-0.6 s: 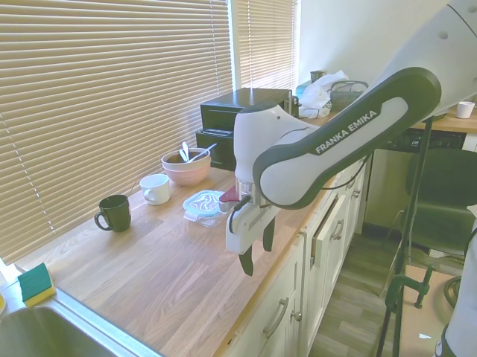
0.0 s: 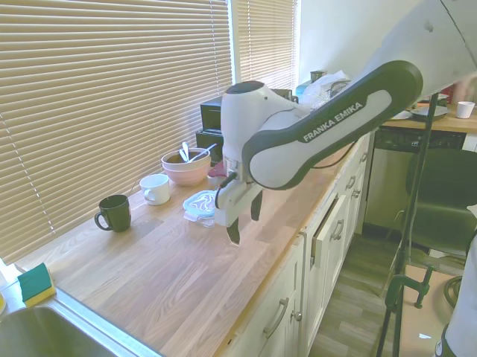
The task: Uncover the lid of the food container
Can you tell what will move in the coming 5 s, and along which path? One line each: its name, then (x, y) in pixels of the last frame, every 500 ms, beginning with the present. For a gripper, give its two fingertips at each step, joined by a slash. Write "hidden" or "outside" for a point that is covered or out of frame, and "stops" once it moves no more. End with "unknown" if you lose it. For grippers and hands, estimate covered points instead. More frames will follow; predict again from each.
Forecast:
robot gripper: (237, 244)/(256, 220) (224, 240)/(239, 216) (211, 236)/(222, 211) (198, 233)/(206, 207) (196, 231)/(202, 205) (196, 227)/(200, 205) (195, 223)/(199, 207) (195, 219)/(197, 209) (194, 215)/(195, 211) (199, 195)/(200, 191) (205, 171)/(206, 168)

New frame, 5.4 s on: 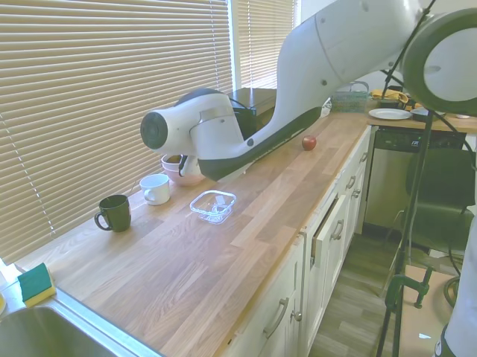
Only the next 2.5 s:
clear lid with teal rim: hidden (177, 174) (164, 209) (181, 242) (184, 251) (182, 253)
robot gripper: (209, 152)/(211, 150) (177, 156)/(179, 153) (160, 189)/(165, 186) (174, 218)/(179, 216) (186, 229)/(191, 227) (196, 236)/(201, 233)

